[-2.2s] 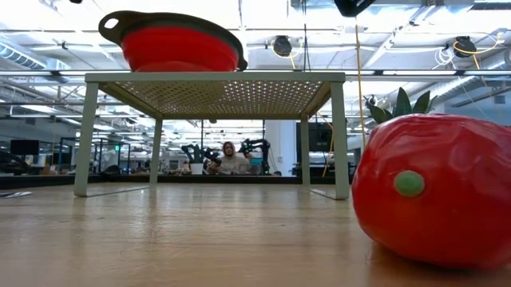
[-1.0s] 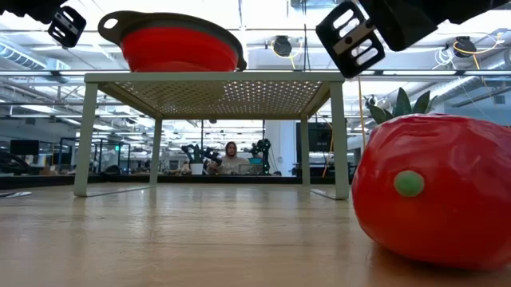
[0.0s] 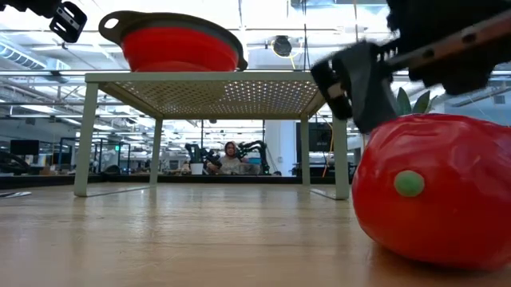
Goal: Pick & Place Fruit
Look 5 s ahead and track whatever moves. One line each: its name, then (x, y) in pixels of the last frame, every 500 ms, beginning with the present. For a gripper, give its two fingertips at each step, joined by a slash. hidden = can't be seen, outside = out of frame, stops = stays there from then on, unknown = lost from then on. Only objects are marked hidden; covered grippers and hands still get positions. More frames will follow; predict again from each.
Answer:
red mango: (441, 190) (399, 188) (396, 187) (358, 8) hidden hidden hidden hidden hidden hidden hidden
robot's right gripper: (444, 76)/(339, 113) (450, 182)/(342, 187) (427, 174)/(348, 182) outside/(297, 23) outside outside outside outside outside outside outside

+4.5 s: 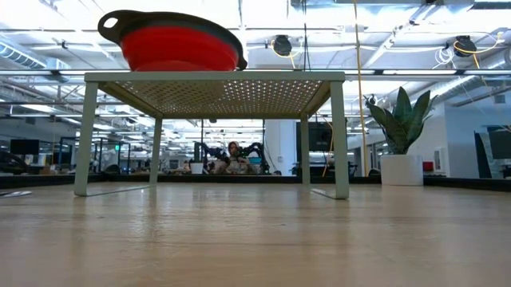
robot's left gripper: outside outside outside outside outside outside (218, 23)/(227, 4) (210, 39)/(221, 23) (205, 45)/(218, 28) (212, 48)/(224, 30) (212, 47)/(229, 21)

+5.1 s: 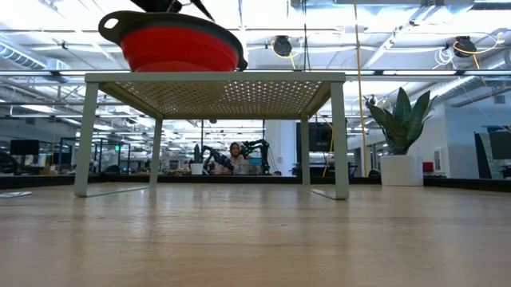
robot's left gripper: (209, 44)/(225, 17) outside (209, 14)/outside (208, 31)/(216, 17) (202, 3)/outside outside outside outside outside outside outside

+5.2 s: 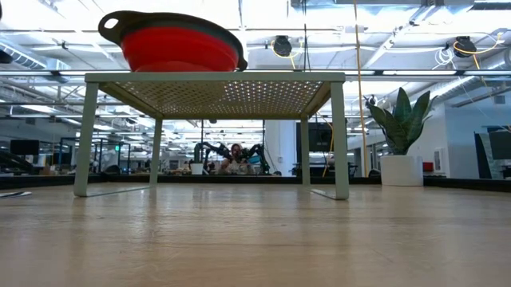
metal knife: (11, 195) (14, 195) (18, 195) (14, 197) hidden hidden hidden (139, 5) hidden hidden hidden

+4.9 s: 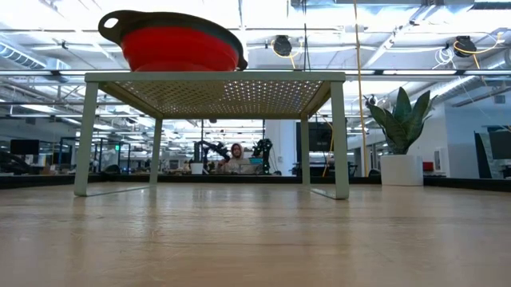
metal knife: hidden hidden (275, 1) (279, 1) (278, 0) (275, 1) (278, 1) (280, 1) (283, 4) (289, 12) (298, 25)
robot's right gripper: outside outside outside outside outside outside outside outside outside outside (298, 24)/(298, 25)

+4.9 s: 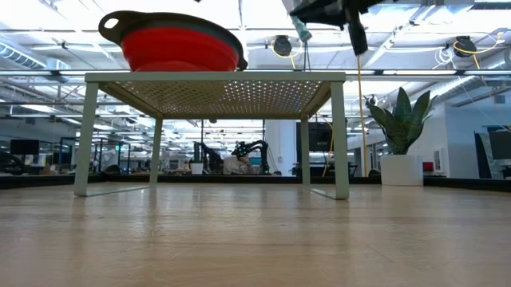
metal knife: (297, 20) (303, 44) (307, 60) (314, 67) (313, 67) (312, 67) (304, 67) (295, 68) stops
robot's right gripper: (297, 18)/(297, 20) (300, 42)/(300, 43) (302, 63)/(302, 64) (305, 77)/(306, 79) (307, 80)/(308, 84) (307, 80)/(311, 89) (307, 80)/(310, 85) (301, 57)/(302, 57) (309, 57)/(309, 57) (306, 73)/(306, 73) (306, 79)/(306, 79)

